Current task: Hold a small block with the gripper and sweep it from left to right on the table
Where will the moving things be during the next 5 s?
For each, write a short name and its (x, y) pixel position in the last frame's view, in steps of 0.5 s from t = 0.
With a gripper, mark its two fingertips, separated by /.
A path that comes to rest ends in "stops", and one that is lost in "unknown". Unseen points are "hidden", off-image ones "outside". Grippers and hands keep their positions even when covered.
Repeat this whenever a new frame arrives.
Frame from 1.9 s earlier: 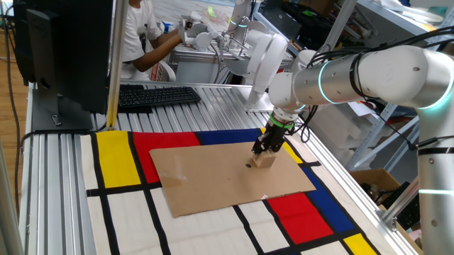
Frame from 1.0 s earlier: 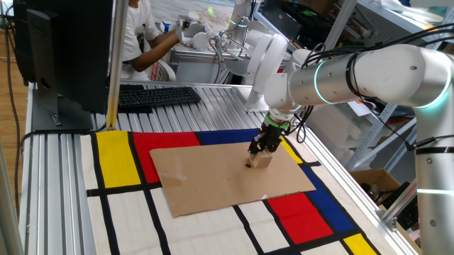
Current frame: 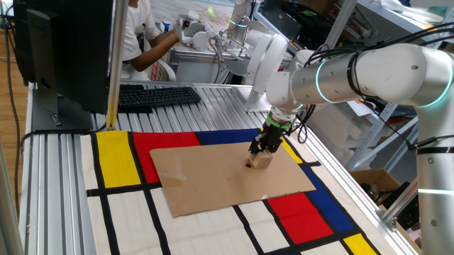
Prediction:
small wooden block: (260, 159) (260, 159) (260, 159) (258, 159) (256, 160) (255, 160) stops

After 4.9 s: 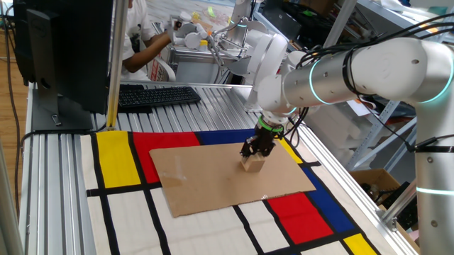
small wooden block: (253, 162) (250, 163) (248, 164) (246, 164) (245, 165) (245, 165) (245, 165) (245, 165) (245, 166) (243, 166) (241, 167)
gripper: (244, 162)/(257, 161) (241, 163)/(253, 162) (238, 163)/(251, 163) (237, 164)/(250, 164) (237, 164)/(251, 164) (237, 164)/(251, 164) (237, 164)/(250, 164) (237, 164)/(250, 164) (237, 165)/(250, 164) (235, 166)/(248, 165) (232, 167)/(246, 167)

